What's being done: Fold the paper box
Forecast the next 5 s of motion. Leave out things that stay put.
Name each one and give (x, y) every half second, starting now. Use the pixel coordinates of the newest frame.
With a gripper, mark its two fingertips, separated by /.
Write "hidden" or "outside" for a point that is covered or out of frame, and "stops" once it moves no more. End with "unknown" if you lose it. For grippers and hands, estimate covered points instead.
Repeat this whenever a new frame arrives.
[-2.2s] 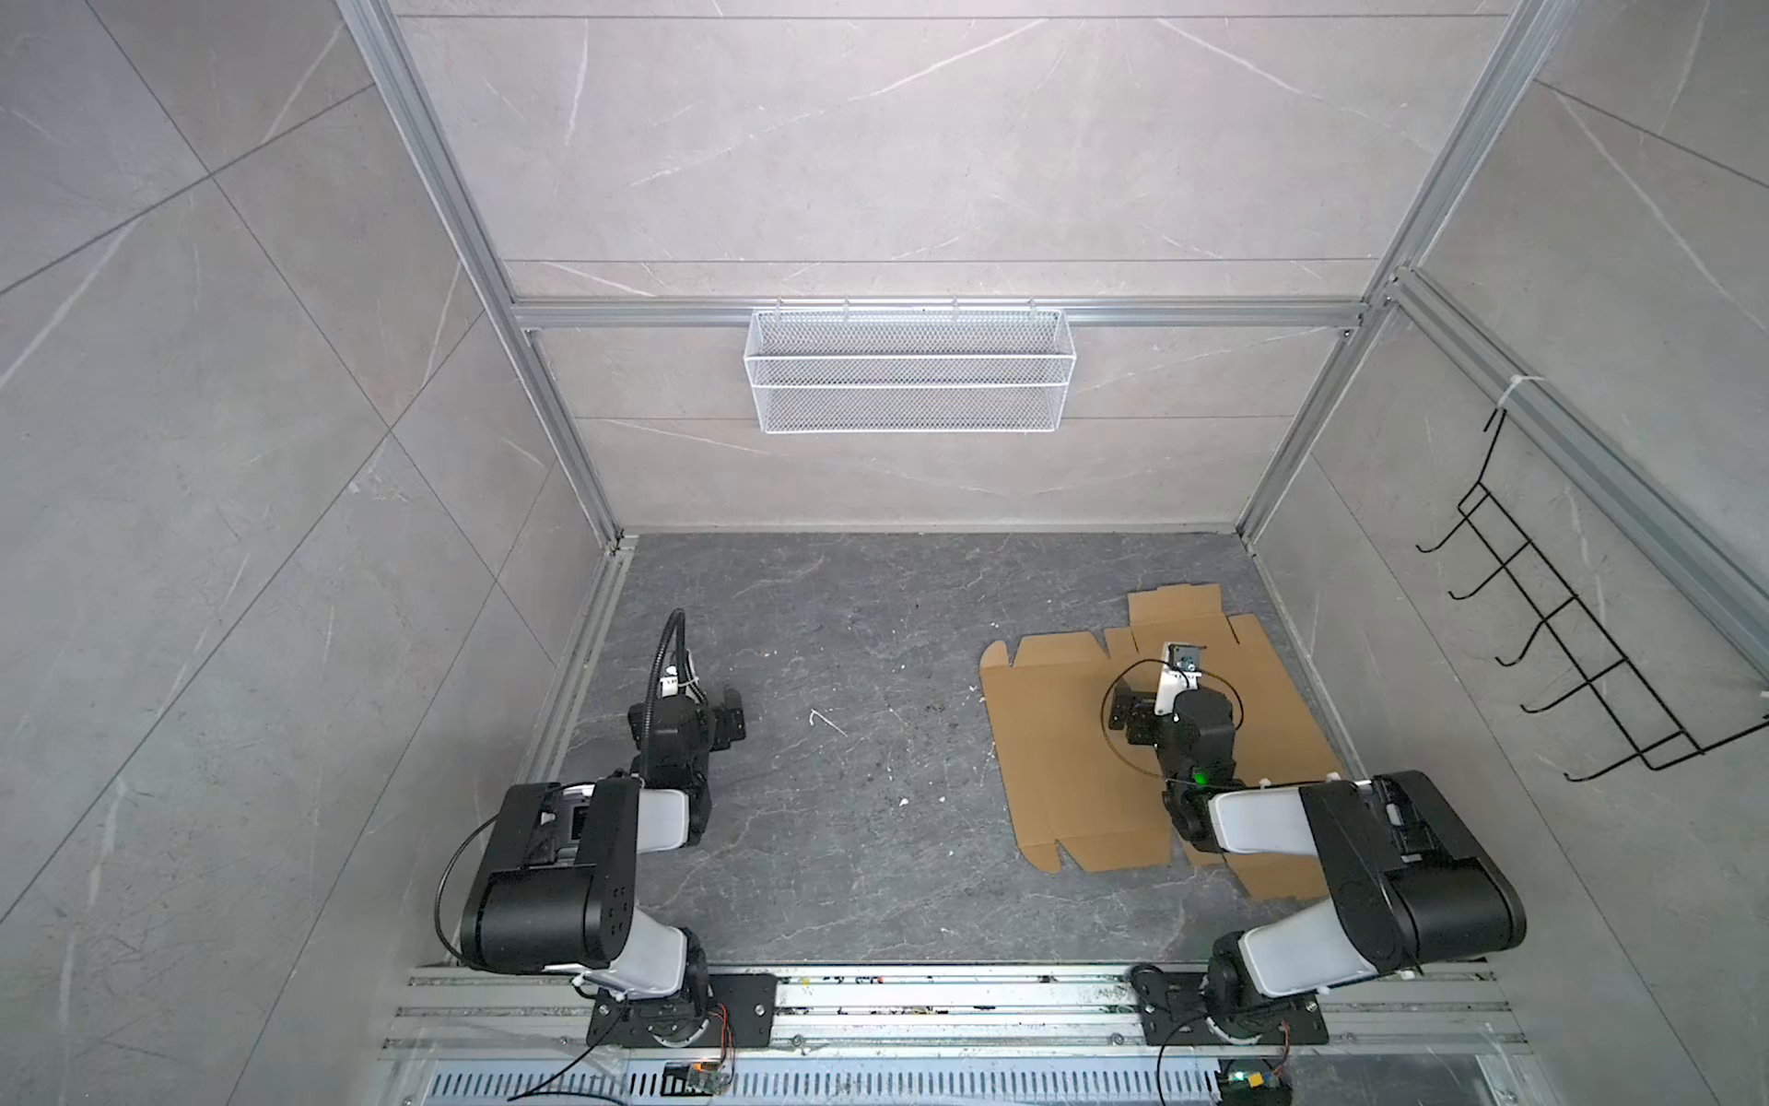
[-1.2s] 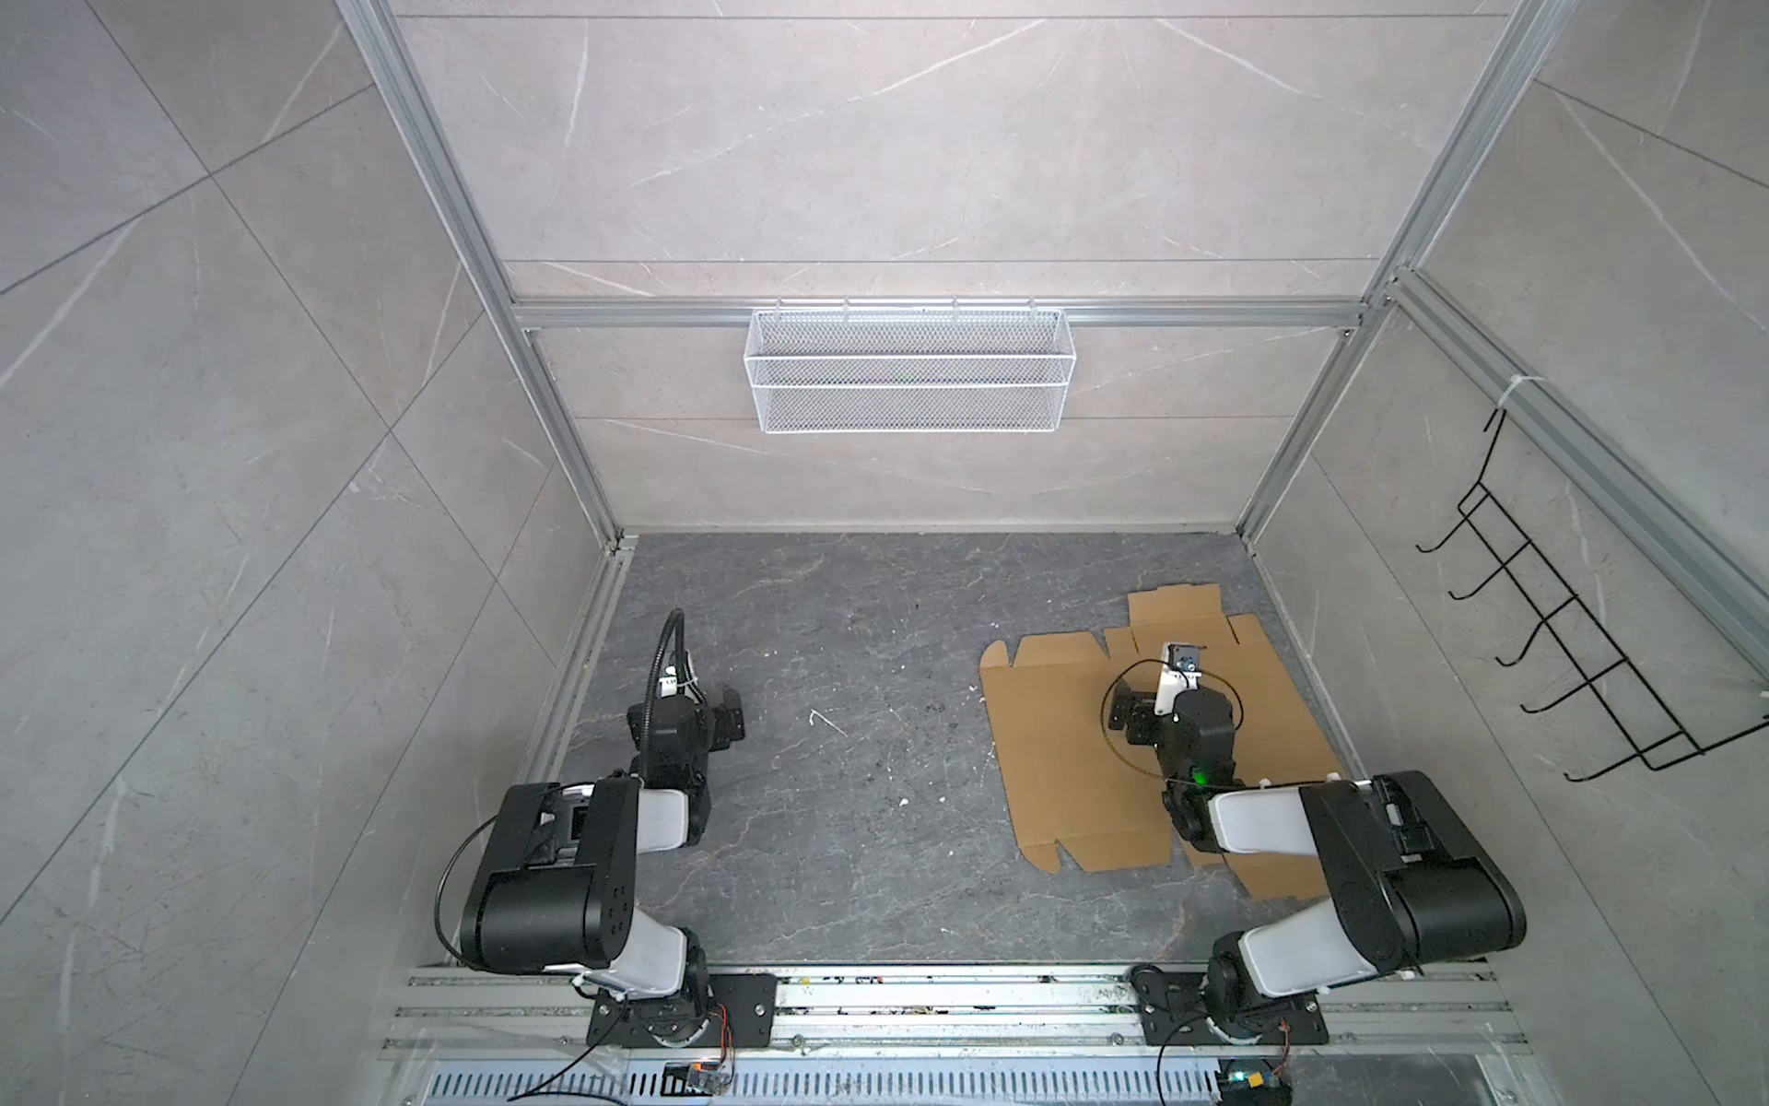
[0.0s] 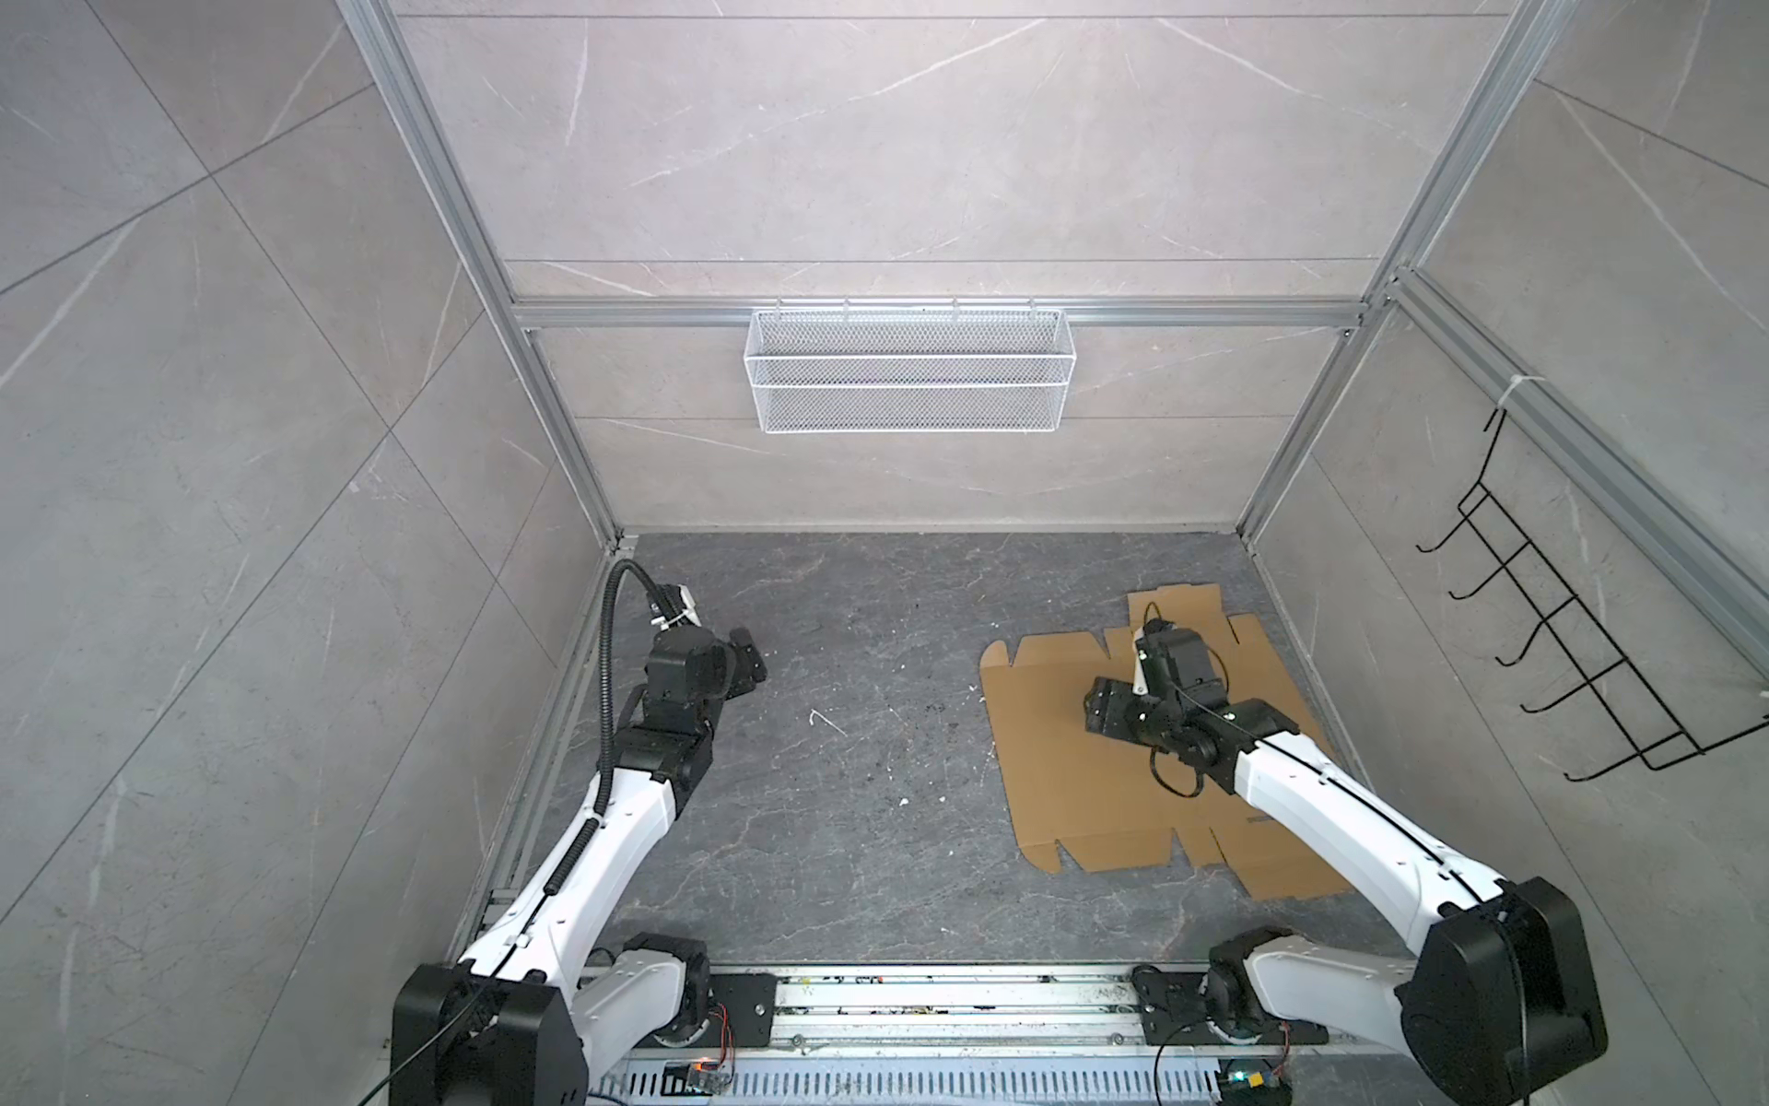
brown cardboard box blank: (1155, 744) (1155, 744) (1139, 764) (1049, 773) (995, 771) (983, 758) (963, 735) (951, 722) stops
left gripper: (696, 650)/(755, 661) (854, 711)/(890, 738) (847, 701)/(883, 729) (818, 692)/(854, 719) (850, 707)/(881, 738) (882, 729)/(909, 763) (884, 747)/(907, 780) (888, 732)/(906, 764) (895, 666)/(904, 697) (896, 689)/(901, 711) (887, 719)/(890, 738)
right gripper: (1095, 724)/(1122, 688) (1061, 816)/(1072, 780) (991, 817)/(1002, 781) (885, 768)/(897, 734) (948, 750)/(958, 715) (1008, 744)/(1015, 709) (983, 721)/(989, 687) (1004, 711)/(1012, 681) (1095, 719)/(1108, 697) (1082, 724)/(1095, 708) (1072, 719)/(1084, 708)

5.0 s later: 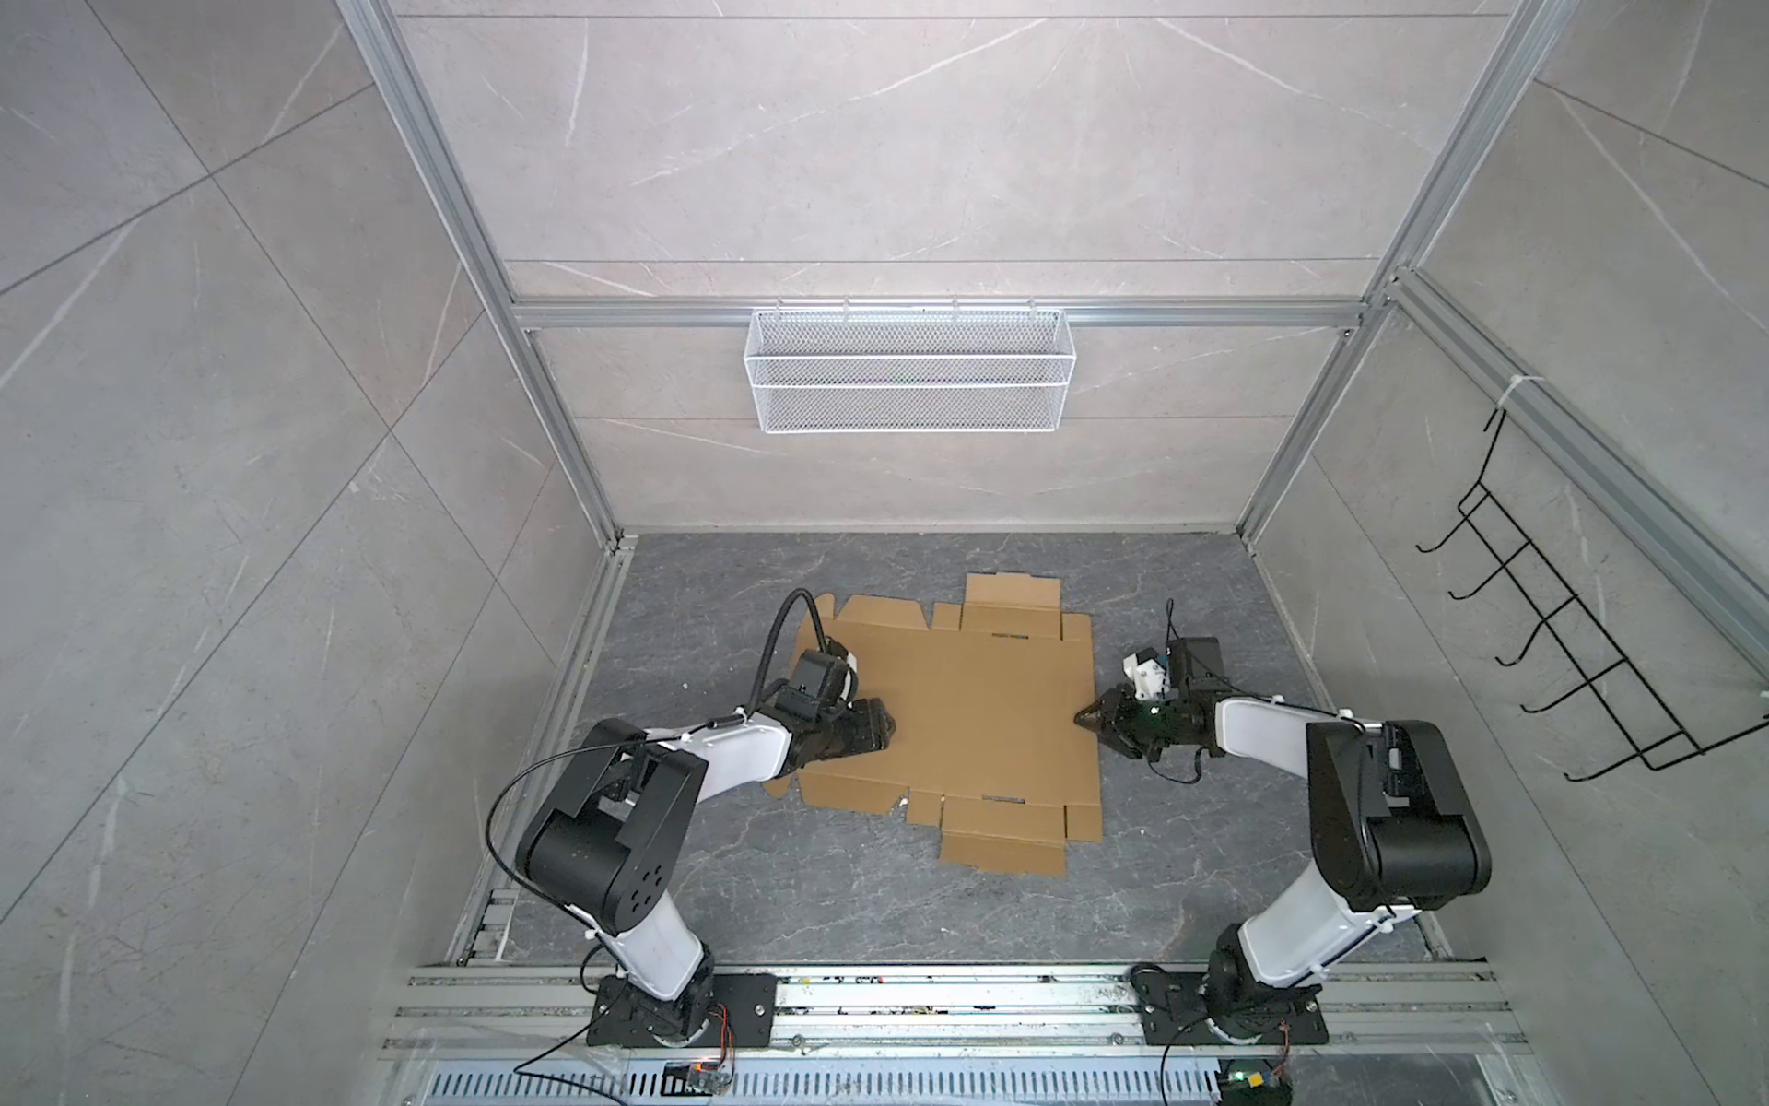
right gripper: (1072, 719)/(1084, 708) (1061, 709)/(1070, 698) (1061, 709)/(1068, 698) (1051, 715)/(1055, 702) (1039, 715)/(1042, 701) (1034, 713)/(1036, 699) (1028, 711)/(1031, 697) (1026, 712)/(1028, 698) (1026, 713)/(1029, 699) (1036, 710)/(1042, 698) (1045, 711)/(1051, 699)

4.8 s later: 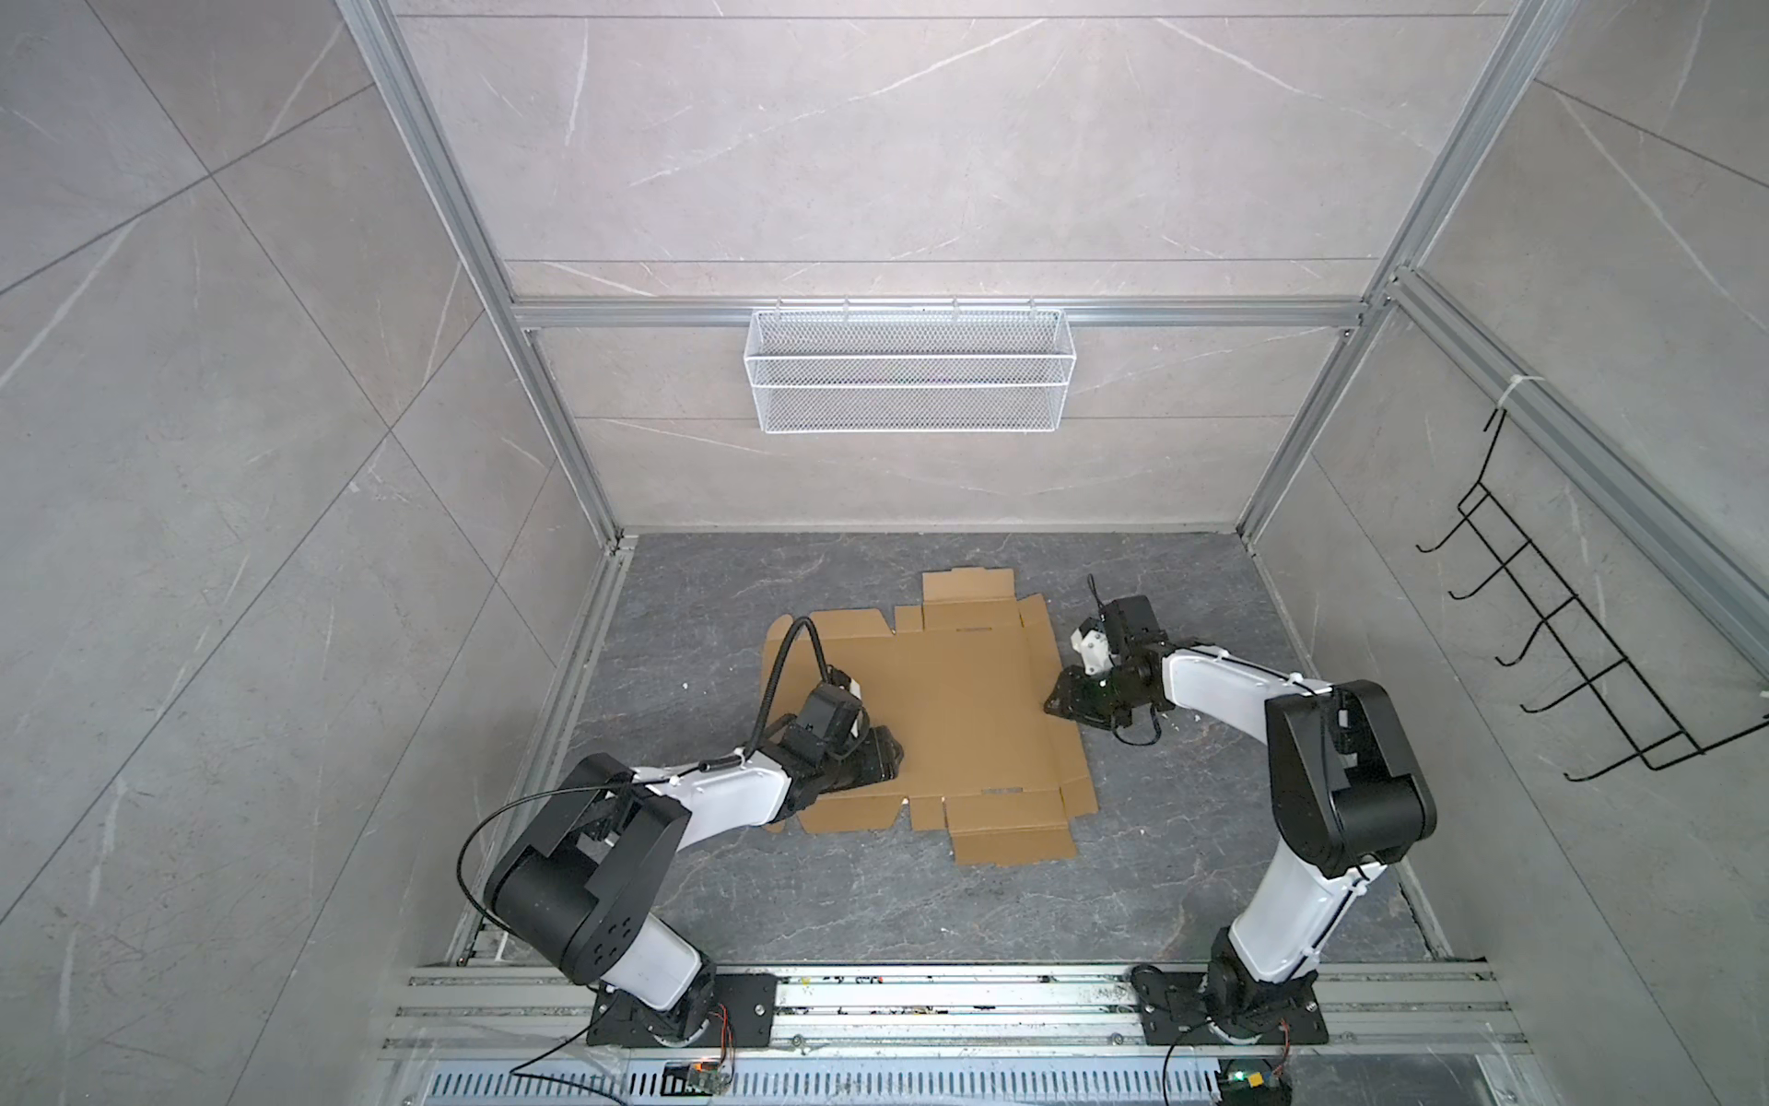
brown cardboard box blank: (937, 716) (932, 722) (943, 738) (920, 787) (909, 794) (907, 794) (904, 791) (904, 790) (906, 790) (903, 803) (901, 812)
left gripper: (895, 747)/(898, 766) (907, 758)/(909, 777) (932, 771)/(932, 791) (833, 658)/(833, 677) (829, 672)/(829, 689) (844, 689)/(844, 703) (852, 684)/(852, 698) (869, 693)/(869, 707) (880, 694)/(879, 709) (869, 599)/(867, 615) (882, 578)/(877, 593)
right gripper: (1042, 708)/(1050, 697) (1050, 716)/(1053, 702) (1042, 713)/(1045, 700) (981, 727)/(986, 716) (967, 735)/(973, 724) (967, 735)/(973, 724) (967, 735)/(973, 724) (968, 735)/(974, 724) (974, 727)/(980, 716) (991, 695)/(1001, 691) (994, 685)/(1006, 682)

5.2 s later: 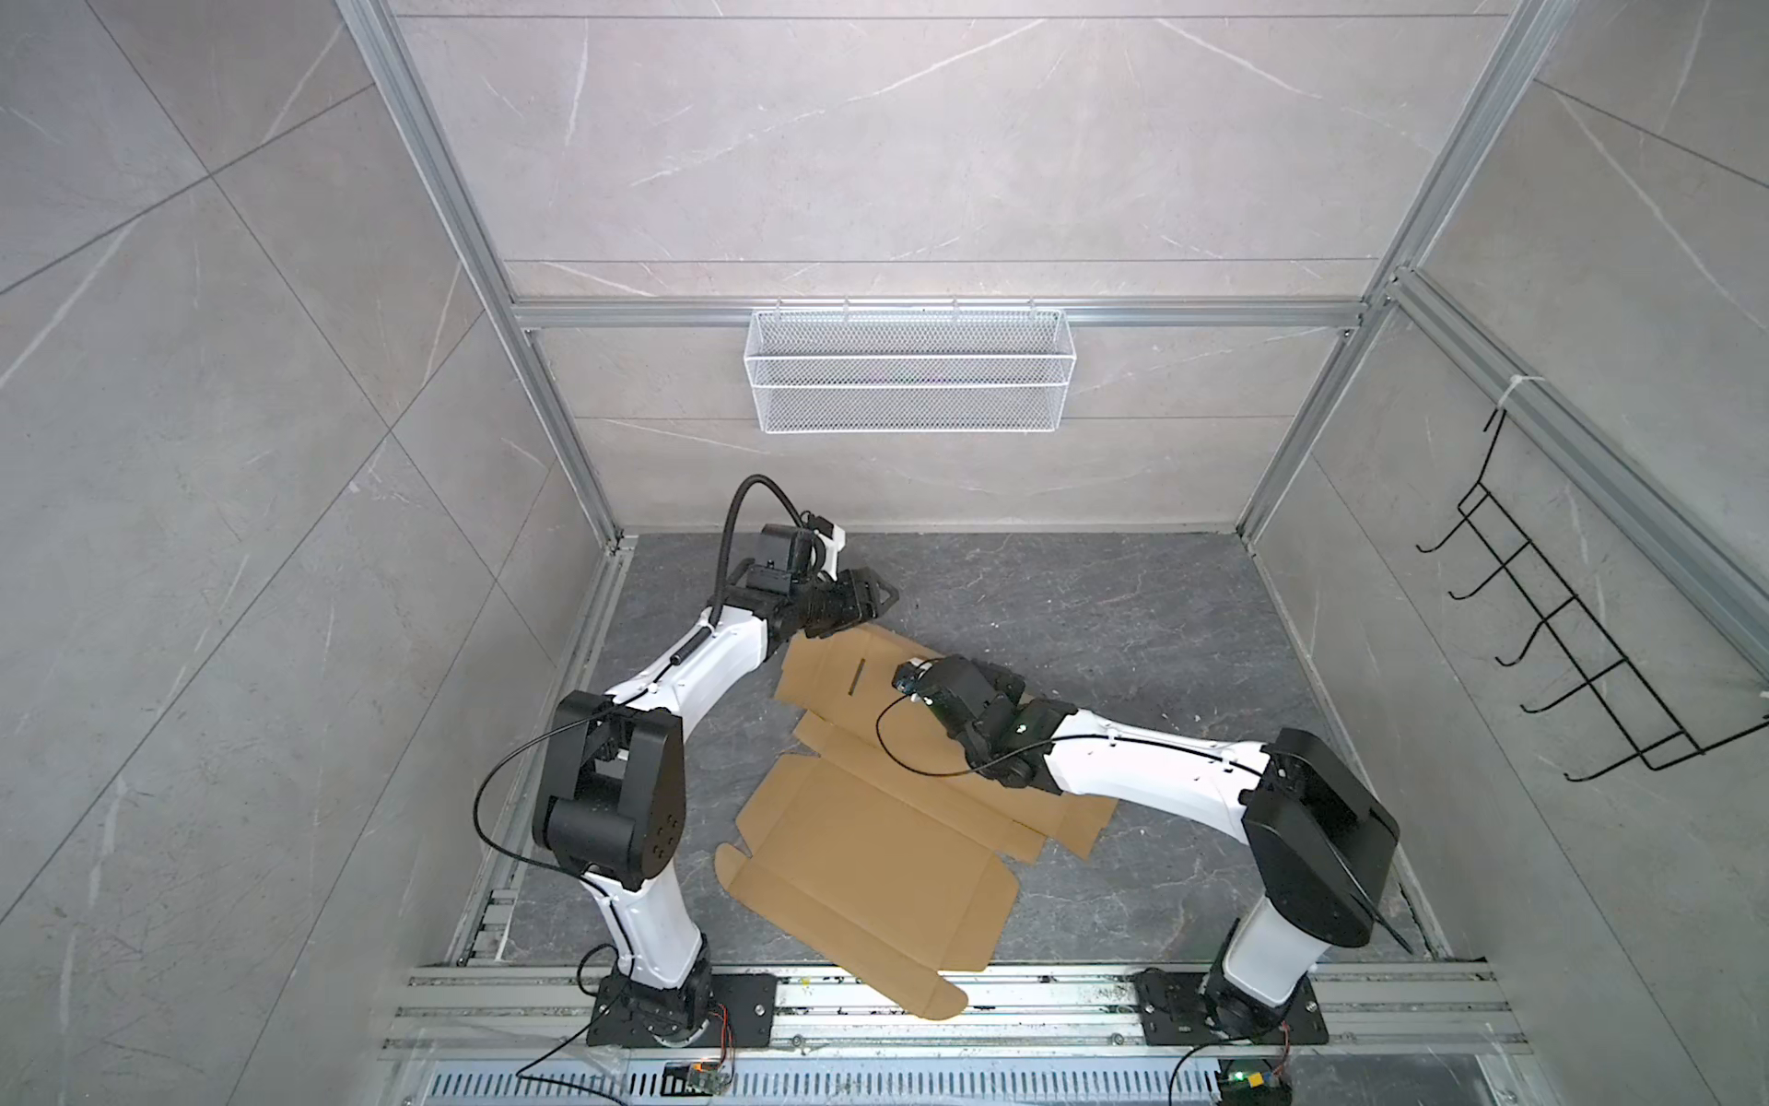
brown cardboard box blank: (901, 816) (904, 824) (904, 827) (901, 816) (901, 819) (902, 823) (906, 815) (910, 802) (915, 805) (931, 798) (936, 788)
left gripper: (893, 589)/(887, 603) (893, 614)/(887, 628) (898, 619)/(893, 633) (802, 611)/(802, 630) (803, 648)/(799, 660) (800, 655)/(795, 665) (804, 653)/(799, 663) (817, 644)/(812, 656) (826, 644)/(821, 658) (838, 659)/(834, 673) (843, 676)/(840, 690)

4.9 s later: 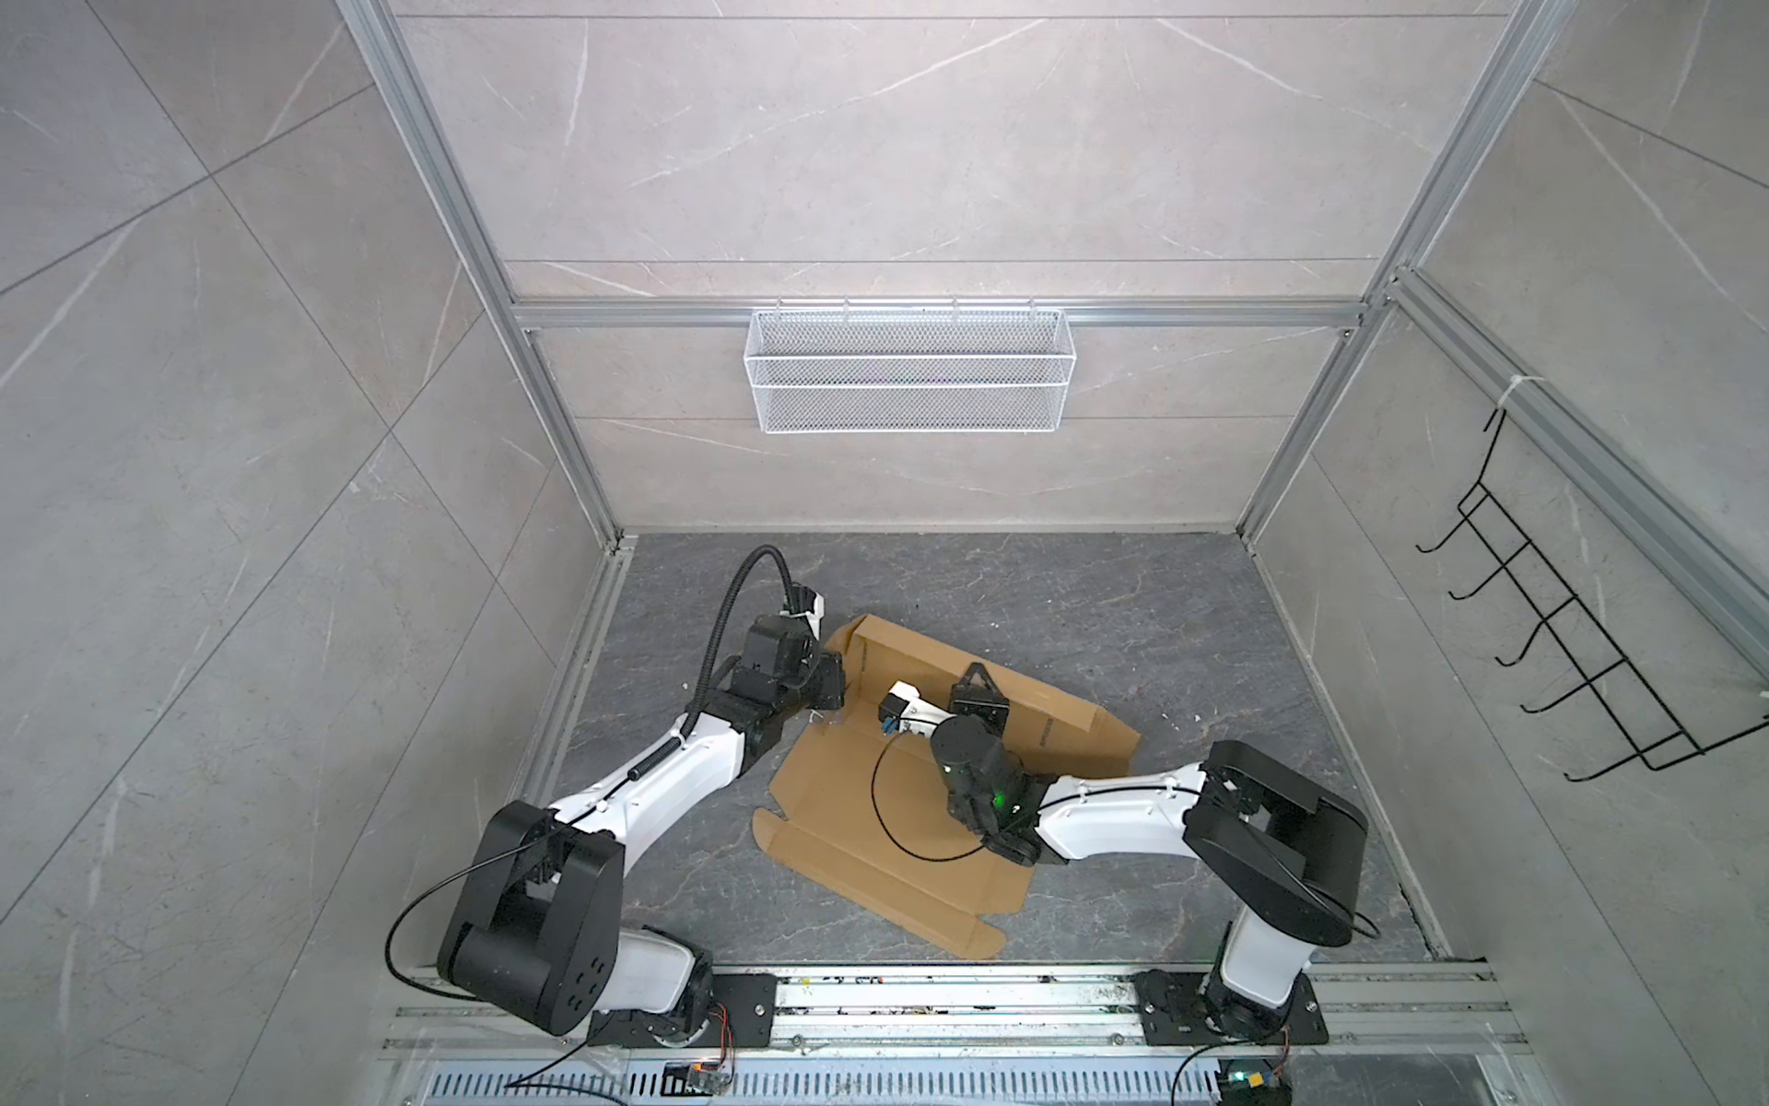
left gripper: (843, 675)/(840, 688) (843, 683)/(840, 694) (850, 688)/(847, 700) (842, 685)/(840, 696) (820, 655)/(817, 666) (774, 583)/(771, 594) (804, 600)/(802, 608) (818, 639)/(815, 648) (841, 679)/(838, 687) (855, 693)/(853, 701) (862, 689)/(859, 697)

